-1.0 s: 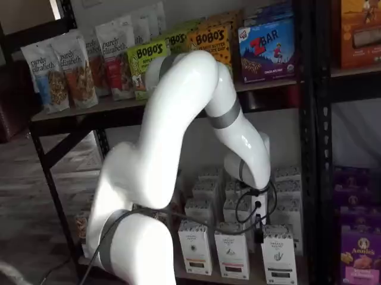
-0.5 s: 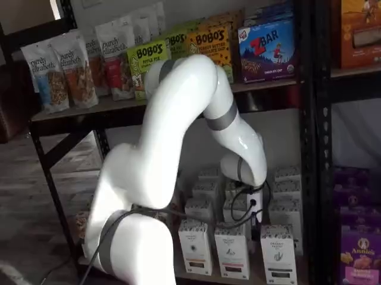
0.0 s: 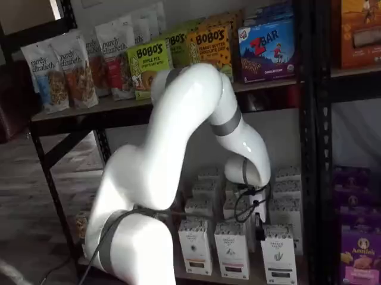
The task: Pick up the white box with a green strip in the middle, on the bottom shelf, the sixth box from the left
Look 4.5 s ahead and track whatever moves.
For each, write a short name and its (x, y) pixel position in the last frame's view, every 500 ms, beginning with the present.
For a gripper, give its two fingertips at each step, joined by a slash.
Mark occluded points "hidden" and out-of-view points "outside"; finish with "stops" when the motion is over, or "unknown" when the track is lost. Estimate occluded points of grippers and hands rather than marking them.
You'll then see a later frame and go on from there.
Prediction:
white box with green strip: (279, 255) (279, 255) (279, 255) (279, 255) (279, 255) (279, 255) (276, 257) (270, 257) (259, 259) (247, 260)
gripper: (261, 238)/(262, 217) (266, 240)/(267, 220) (270, 244)/(271, 226) (271, 247)/(272, 228) (273, 246)/(273, 232) (273, 244)/(273, 233) (270, 246)/(270, 235) (263, 246)/(264, 234) (251, 248)/(252, 235) (237, 249)/(238, 235)

